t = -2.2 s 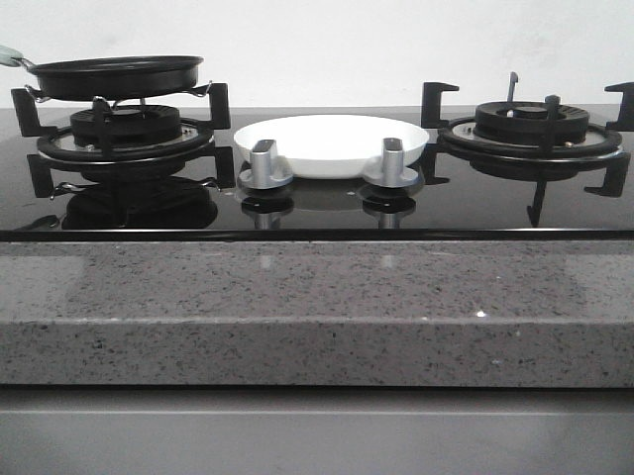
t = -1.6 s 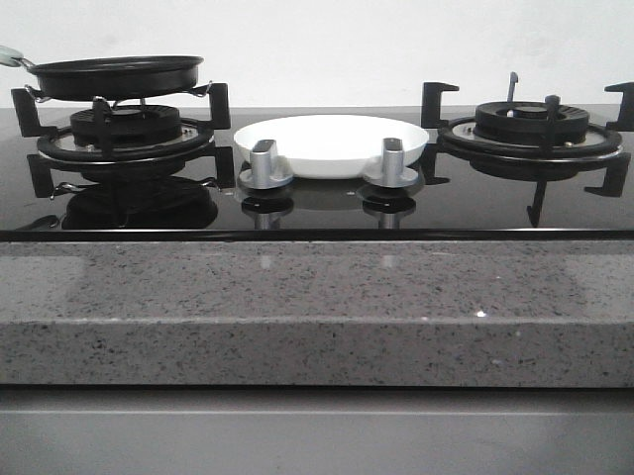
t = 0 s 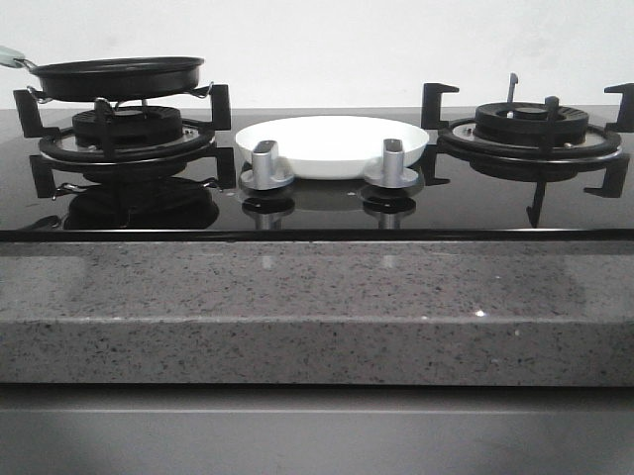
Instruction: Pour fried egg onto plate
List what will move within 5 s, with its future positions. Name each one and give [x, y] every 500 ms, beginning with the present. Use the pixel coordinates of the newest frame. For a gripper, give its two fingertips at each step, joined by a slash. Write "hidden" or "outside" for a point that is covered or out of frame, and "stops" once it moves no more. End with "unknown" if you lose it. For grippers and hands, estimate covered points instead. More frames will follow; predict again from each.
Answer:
white plate: [332, 145] [332, 145] [332, 145] [332, 145] [332, 145] [332, 145] [330, 134] [325, 76] [327, 61] [338, 125] [342, 143]
robot's right gripper: outside outside outside [512, 1]/[585, 2] [414, 77]/[449, 79] [397, 133]/[428, 134] [402, 116]/[406, 116] [407, 32]/[409, 33] [425, 81]/[429, 82] [450, 112]/[453, 113] [449, 112]/[453, 113]

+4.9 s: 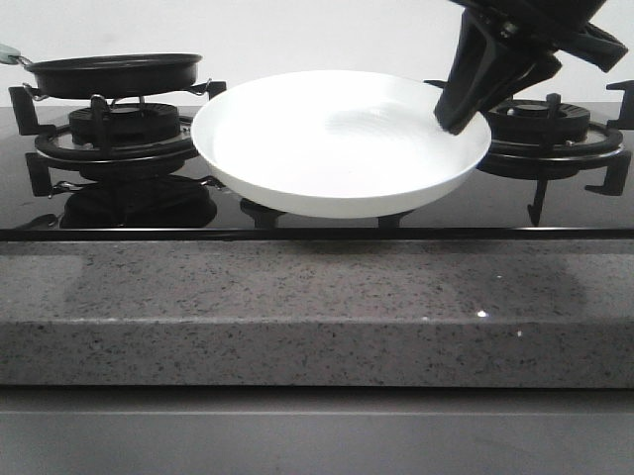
black frying pan: [113, 77] [113, 77] [113, 77] [113, 75] [128, 62] [197, 38] [267, 15] [253, 28] [263, 21] hidden hidden
fried egg: hidden hidden hidden hidden hidden hidden [289, 30] [280, 63] [336, 133] [349, 149] [349, 150]

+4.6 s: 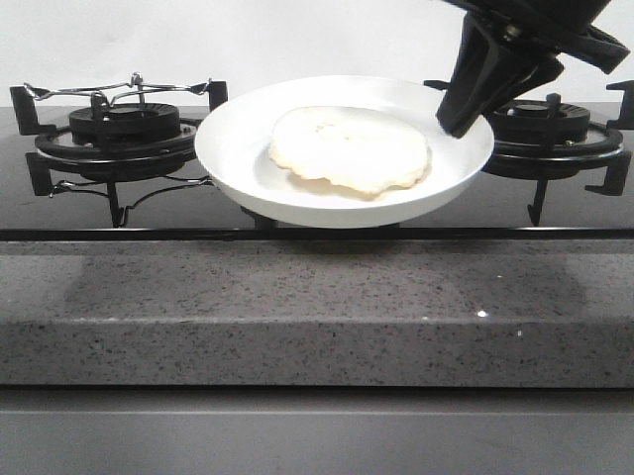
white plate: [345, 151] [345, 152] [345, 152] [345, 153] [346, 154] [346, 154] [346, 154] [346, 154] [345, 154] [345, 154] [340, 128]
black frying pan: hidden hidden [121, 66] [113, 70] [108, 74] stops
fried egg: [349, 149] [349, 150] [350, 150] [350, 150] [351, 151] [352, 151] [352, 151] [352, 151] [350, 151] [351, 151] [346, 125]

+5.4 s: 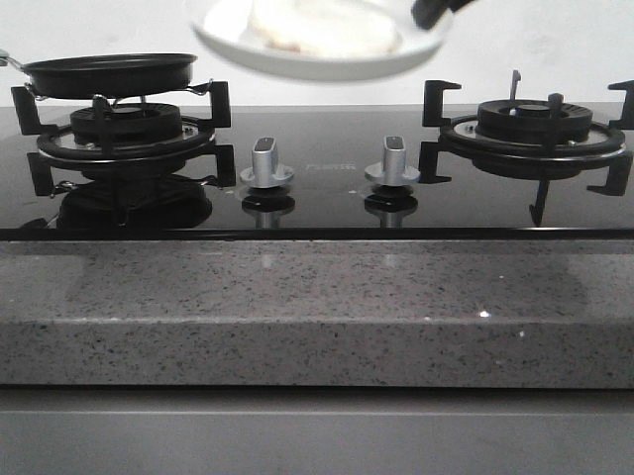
white plate: [319, 27] [320, 92] [332, 140] [331, 145] stops
fried egg: [324, 26] [324, 95] [334, 138] stops
robot's right gripper: [426, 13]/[430, 15] [404, 83]/[407, 84] [412, 115]/[419, 117] [409, 84]/[428, 90] [421, 70]/[421, 70] outside outside outside outside stops

